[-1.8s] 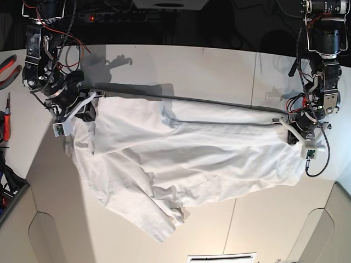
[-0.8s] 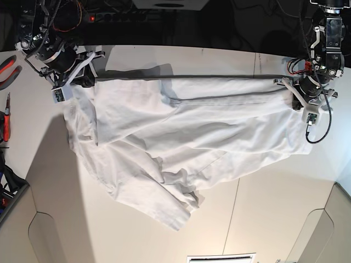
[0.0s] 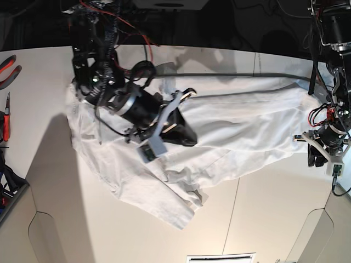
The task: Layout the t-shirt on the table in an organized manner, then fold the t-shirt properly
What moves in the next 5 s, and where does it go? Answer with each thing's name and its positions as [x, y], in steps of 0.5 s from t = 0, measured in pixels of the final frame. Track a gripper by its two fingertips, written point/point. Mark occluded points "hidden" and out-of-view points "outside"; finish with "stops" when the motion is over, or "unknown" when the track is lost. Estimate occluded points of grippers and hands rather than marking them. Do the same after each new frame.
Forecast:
robot's left gripper: [317, 162]/[308, 161] [295, 159]/[287, 158] [283, 149]/[283, 148] [298, 159]/[298, 159] [297, 139]/[288, 137] [296, 136]/[295, 135] [293, 138]/[292, 138] [297, 141]/[290, 138] [292, 144]/[291, 144] [297, 147]/[295, 146] [295, 145]/[294, 145]
robot's right gripper: [189, 143]/[189, 143] [212, 94]/[211, 94] [212, 94]/[212, 94] [210, 96]/[210, 96] stops

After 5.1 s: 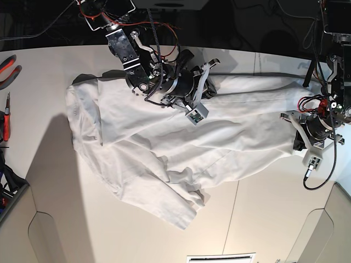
white t-shirt: [178, 134] [178, 134] [178, 134] [178, 134] [177, 135] [176, 135] [174, 136] [172, 137] [170, 139] [163, 143] [165, 144]
robot's left gripper: [295, 145]/[294, 145] [297, 151]/[288, 148] [294, 143]/[289, 141] [292, 144]/[291, 143] [292, 144]/[292, 144] [309, 149]/[298, 147] [301, 149]/[292, 147] [298, 136]/[292, 136] [303, 141]/[297, 141] [304, 171]/[298, 171] [266, 181]/[262, 181]
robot's right gripper: [210, 96]/[210, 96] [210, 96]/[210, 96] [210, 96]/[210, 96] [220, 116]/[220, 116] [210, 187]/[210, 187] [175, 168]/[175, 168] [168, 171]/[168, 171] [156, 173]/[156, 173] [135, 175]/[135, 175] [136, 199]/[136, 199] [106, 201]/[106, 201]

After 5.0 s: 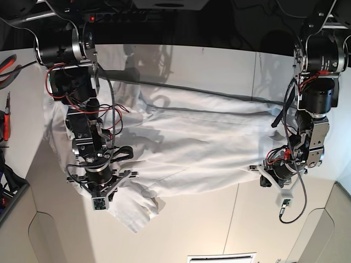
white t-shirt: [165, 144] [168, 144] [172, 144] [173, 144] [173, 144] [173, 144] [173, 144] [174, 144] [176, 144] stops
robot's left gripper: [266, 181]/[262, 181] [275, 166]/[272, 166] [292, 165]/[288, 165] [291, 192]/[288, 192] [291, 190]/[287, 190] [291, 190]/[288, 189] [292, 190]/[285, 189] [290, 190]/[283, 189] [311, 189]/[303, 189] [326, 165]/[318, 170] [308, 163]/[300, 169]
robot's right gripper: [106, 201]/[106, 201] [73, 173]/[73, 173] [55, 172]/[55, 172] [57, 184]/[48, 182] [69, 199]/[55, 196] [91, 187]/[77, 186] [83, 190]/[69, 188] [81, 175]/[71, 174] [82, 175]/[81, 175] [87, 176]/[86, 176] [88, 175]/[87, 175]

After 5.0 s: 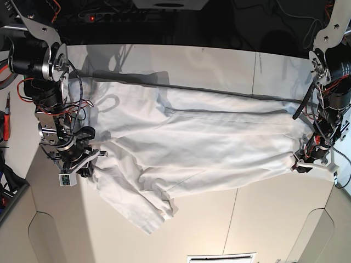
white t-shirt: [178, 144] [178, 144] [178, 145] [180, 148] [183, 147] [184, 139] [185, 128] [183, 115] [181, 103] [178, 97] [177, 97]
robot's left gripper: [308, 163]/[300, 169] [299, 168]/[293, 172] [295, 173]/[295, 173] [301, 183]/[300, 183] [310, 185]/[309, 186] [319, 178]/[318, 178] [328, 178]/[327, 178] [326, 167]/[325, 168] [325, 156]/[325, 156] [318, 148]/[318, 149] [319, 150]/[314, 151]
robot's right gripper: [88, 175]/[87, 175] [88, 175]/[87, 175] [88, 176]/[87, 176] [89, 183]/[88, 183] [78, 173]/[77, 174] [81, 163]/[80, 163] [61, 139]/[60, 140] [67, 117]/[66, 117] [69, 91]/[68, 92] [71, 65]/[70, 65] [70, 88]/[58, 90]

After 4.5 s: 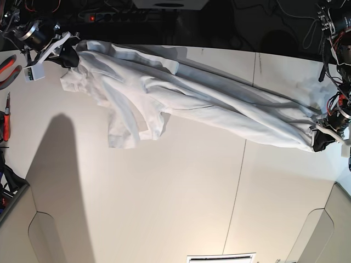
robot's left gripper: [317, 148]/[316, 148] [319, 151]/[314, 151] [319, 152]/[314, 153] [319, 152]/[314, 153] [319, 152]/[314, 153] [319, 152]/[314, 153] [319, 152]/[314, 153] [319, 152]/[314, 153] [319, 153]/[314, 154] [321, 157]/[316, 159] [324, 166]/[316, 168]
robot's right gripper: [71, 65]/[70, 65] [69, 91]/[57, 94] [72, 146]/[59, 149] [116, 159]/[107, 157] [113, 173]/[113, 173] [129, 148]/[128, 148] [206, 104]/[206, 105] [214, 101]/[209, 105] [203, 137]/[197, 142] [171, 105]/[171, 105] [154, 73]/[154, 73]

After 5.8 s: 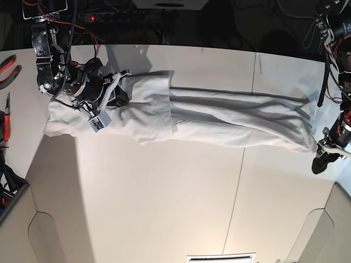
robot's left gripper: [317, 168]/[316, 169] [259, 152]/[259, 153] [282, 128]/[282, 128] [317, 130]/[317, 130] [338, 130]/[324, 134] [339, 117]/[334, 128] [321, 110]/[317, 119] [309, 120]/[305, 131] [305, 123]/[303, 134] [308, 127]/[307, 138] [306, 125]/[304, 136]

